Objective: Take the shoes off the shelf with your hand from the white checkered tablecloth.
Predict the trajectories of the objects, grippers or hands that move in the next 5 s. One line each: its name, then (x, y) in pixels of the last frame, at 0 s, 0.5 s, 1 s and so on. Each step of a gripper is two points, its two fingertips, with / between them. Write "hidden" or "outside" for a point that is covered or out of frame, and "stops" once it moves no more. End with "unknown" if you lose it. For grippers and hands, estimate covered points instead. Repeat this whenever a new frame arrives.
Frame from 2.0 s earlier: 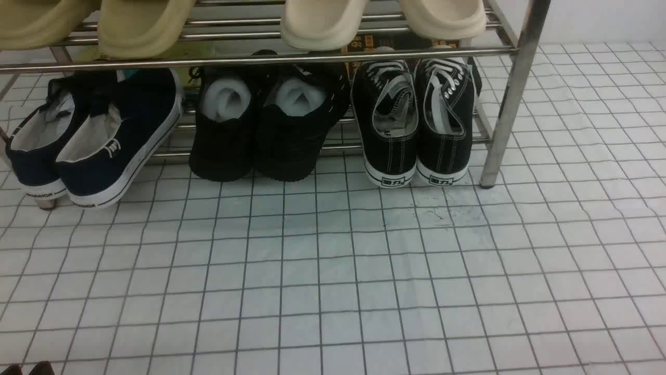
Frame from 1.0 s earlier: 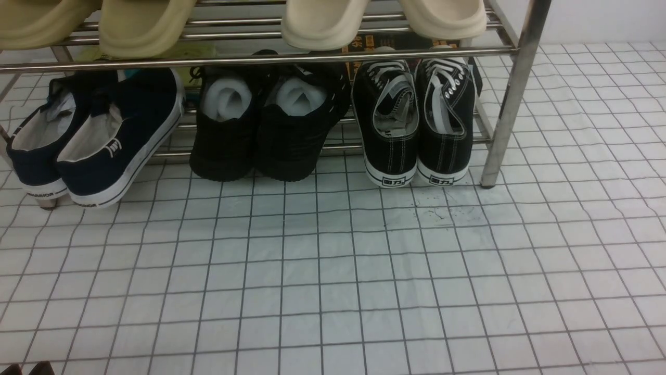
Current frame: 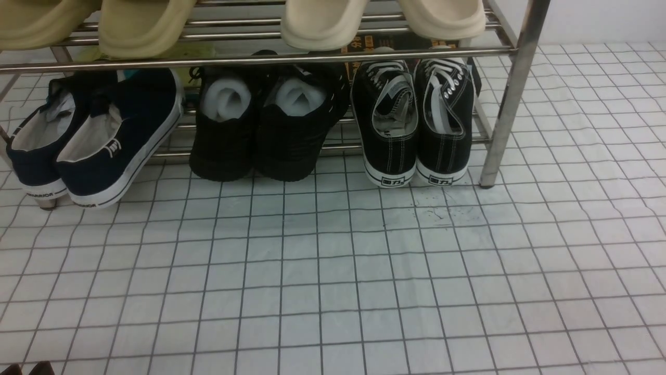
black canvas sneaker with white laces: (386, 120) (386, 120) (386, 120) (387, 122) (398, 161) (422, 252) (397, 270) (373, 264) (372, 273) stops
black canvas sneaker with white laces: (445, 118) (445, 118) (445, 118) (445, 118) (445, 118) (445, 118) (445, 118) (445, 118) (445, 118) (445, 119) (446, 149)
robot's right gripper: outside (533, 253)/(536, 253) (376, 141)/(409, 131) (355, 149)/(382, 138) (386, 147)/(387, 146) (407, 217)/(409, 216) (374, 282)/(377, 280) (332, 265)/(370, 247) (443, 121)/(449, 120) (408, 131)/(446, 121) (432, 143)/(434, 142)

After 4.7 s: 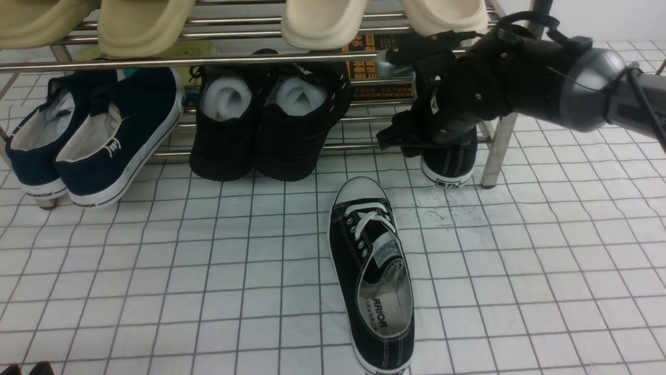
black canvas sneaker with white laces: (445, 121) (446, 168) (447, 215) (447, 261) stops
robot's right gripper: (404, 144)/(434, 134) (447, 138)/(449, 138) (446, 265)/(447, 264) (422, 272)/(442, 260) (489, 175)/(492, 173) (515, 203)/(515, 203) (511, 200)/(511, 199) (515, 187)/(517, 186) outside outside outside

